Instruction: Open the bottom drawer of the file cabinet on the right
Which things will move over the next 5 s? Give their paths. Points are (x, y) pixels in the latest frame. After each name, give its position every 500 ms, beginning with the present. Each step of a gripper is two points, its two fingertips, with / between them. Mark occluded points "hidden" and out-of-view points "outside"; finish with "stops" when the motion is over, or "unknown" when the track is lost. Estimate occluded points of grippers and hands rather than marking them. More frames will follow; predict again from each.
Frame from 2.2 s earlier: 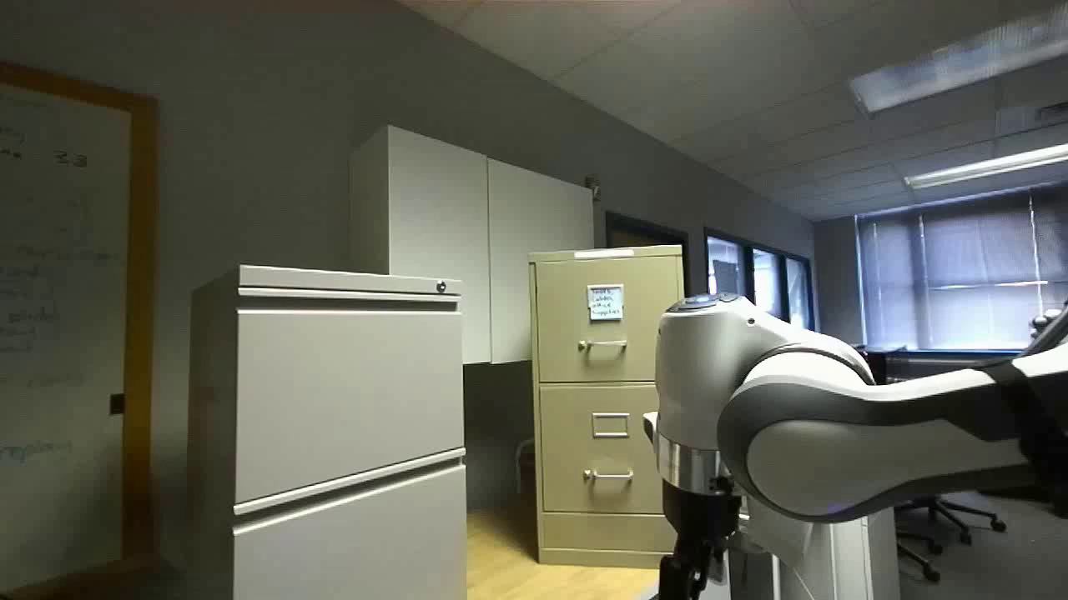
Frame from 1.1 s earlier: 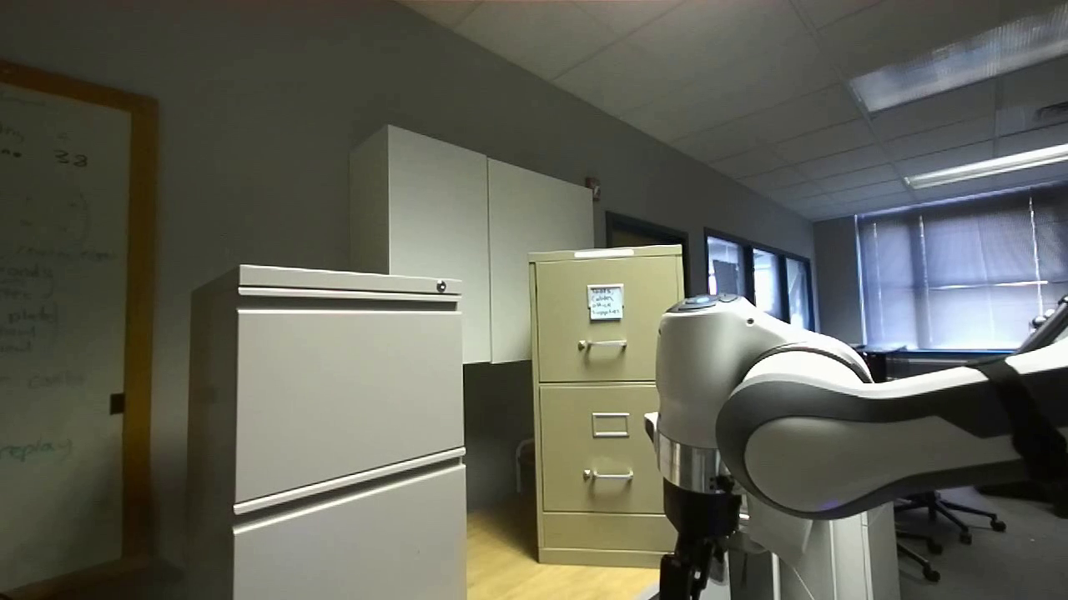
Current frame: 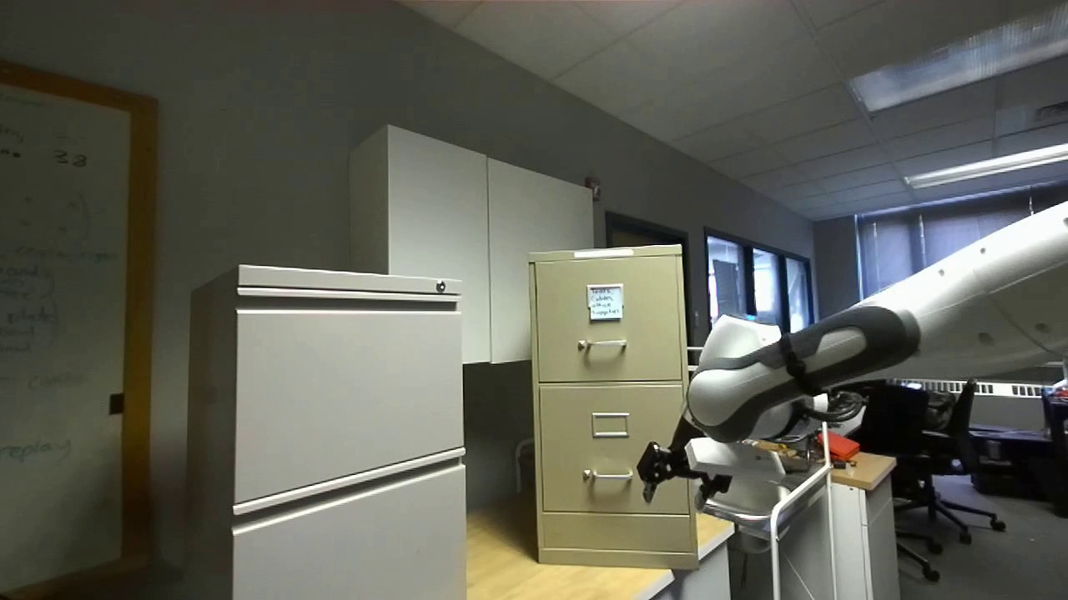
gripper: (697, 505)/(650, 499) (663, 507)/(623, 488) (661, 507)/(621, 486) (668, 544)/(628, 516) (668, 509)/(635, 480) (661, 480)/(633, 451) (639, 478)/(613, 450) (627, 500)/(600, 473) (627, 500)/(607, 482) (615, 488)/(608, 482) (612, 487)/(610, 485)

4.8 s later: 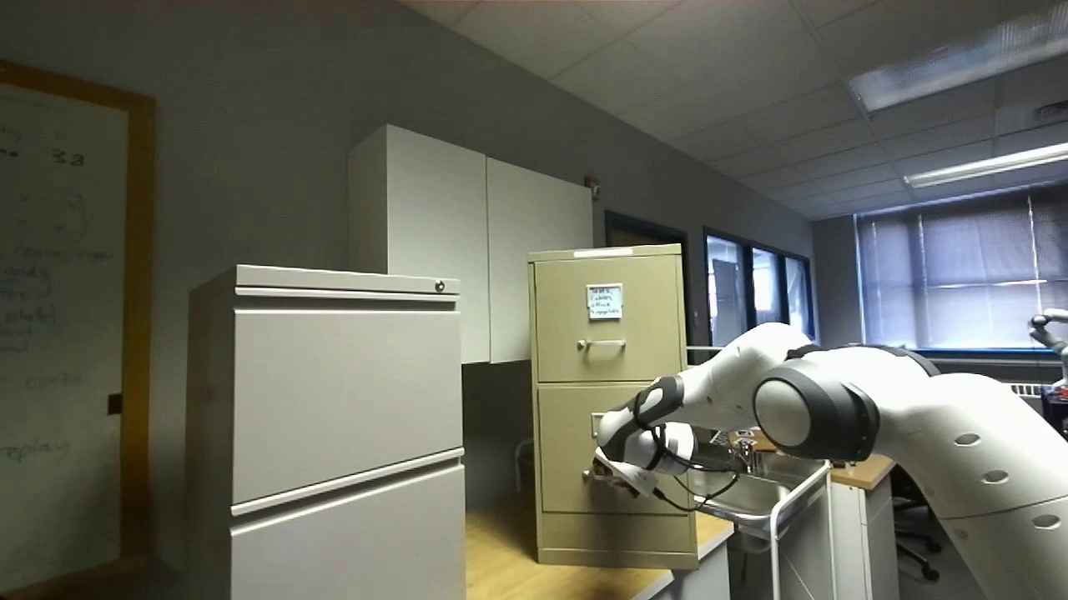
beige file cabinet drawer: (614, 450) (614, 455) (613, 461) (612, 468) (612, 472) (612, 476) (612, 479) (612, 481) (612, 485) (612, 491) (615, 498)
gripper: (612, 486)/(609, 483) (613, 492)/(610, 490) (614, 501)/(610, 498) (614, 510)/(610, 507) (613, 518)/(610, 516) (613, 523)/(609, 521) (612, 529)/(609, 526) (612, 533)/(608, 530) (612, 539)/(605, 534) (630, 565)/(598, 544) (650, 596)/(604, 560)

